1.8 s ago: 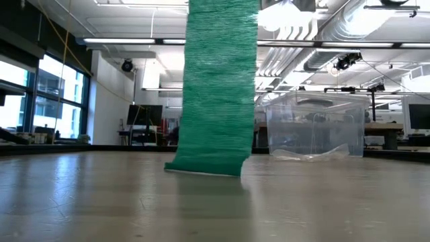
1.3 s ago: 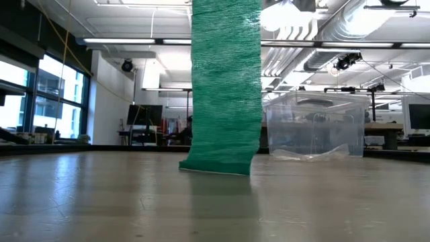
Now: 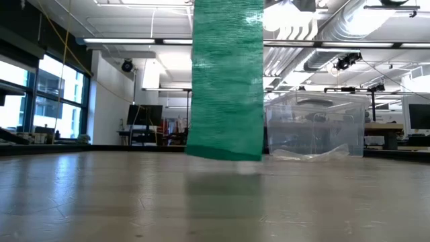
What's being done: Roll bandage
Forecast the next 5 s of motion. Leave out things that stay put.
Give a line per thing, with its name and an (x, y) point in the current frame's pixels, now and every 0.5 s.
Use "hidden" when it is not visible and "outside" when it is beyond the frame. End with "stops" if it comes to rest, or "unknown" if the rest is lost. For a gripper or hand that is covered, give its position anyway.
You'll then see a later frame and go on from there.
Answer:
green bandage: (227, 80) (238, 74) (250, 67) (274, 65) (257, 64) (248, 50) (226, 42) (179, 46) (151, 50) (202, 57) (178, 55)

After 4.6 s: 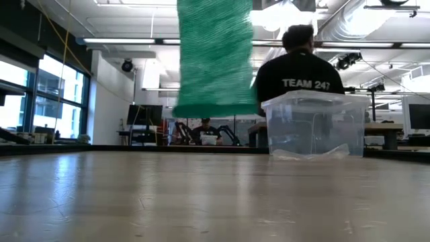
green bandage: (216, 58) (165, 54) (244, 63) (223, 67) (247, 75) (251, 81) (270, 84) (264, 84) (212, 78) (251, 79) (261, 81)

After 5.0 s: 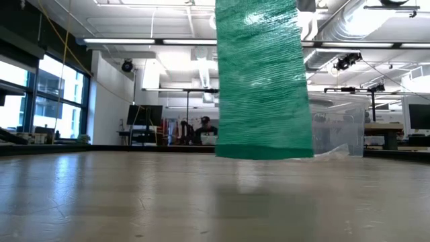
green bandage: (261, 81) (256, 79) (251, 77) (245, 74) (237, 70) (230, 66) (220, 64) (210, 64) (205, 55) (200, 47) (215, 45)

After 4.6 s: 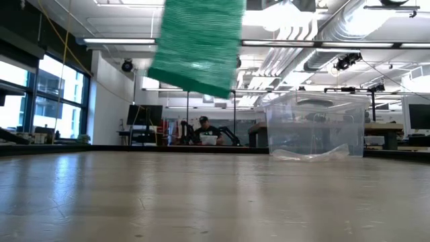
green bandage: (199, 45) (219, 45) (239, 45) (230, 41) (256, 34) (218, 32) (229, 26) (236, 22) (228, 22) (221, 22) (215, 21)

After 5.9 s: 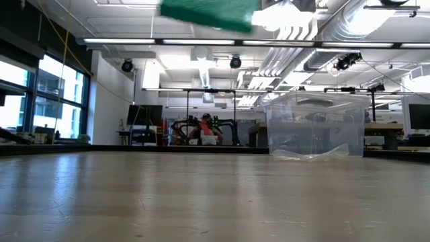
green bandage: (209, 13) (267, 6) hidden hidden (236, 3) hidden (239, 1) (222, 3) hidden (204, 8) (212, 6)

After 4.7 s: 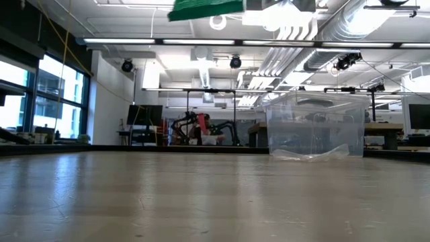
green bandage: (204, 8) (216, 6) (202, 5) (187, 5) (206, 7) hidden hidden hidden hidden hidden hidden

